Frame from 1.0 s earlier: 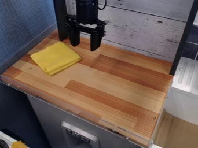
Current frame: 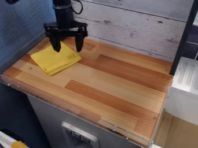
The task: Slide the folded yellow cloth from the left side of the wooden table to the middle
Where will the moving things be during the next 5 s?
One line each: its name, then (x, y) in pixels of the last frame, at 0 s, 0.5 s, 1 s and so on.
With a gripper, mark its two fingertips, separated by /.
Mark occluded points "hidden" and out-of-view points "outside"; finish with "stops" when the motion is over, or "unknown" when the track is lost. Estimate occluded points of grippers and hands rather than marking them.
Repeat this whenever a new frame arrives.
folded yellow cloth: (56, 58) (56, 58) (56, 58) (56, 58) (56, 58) (56, 59) (63, 63) (72, 70) (80, 77) (106, 76) (118, 70)
black robot gripper: (58, 52)/(79, 52) (53, 49)/(75, 47) (55, 51)/(66, 50) (56, 55)/(61, 55) (56, 59)/(60, 59) (57, 63)/(61, 63) (62, 68)/(66, 67) (70, 73)/(75, 74) (77, 79)/(84, 81) (88, 61)/(107, 67) (95, 52)/(116, 58)

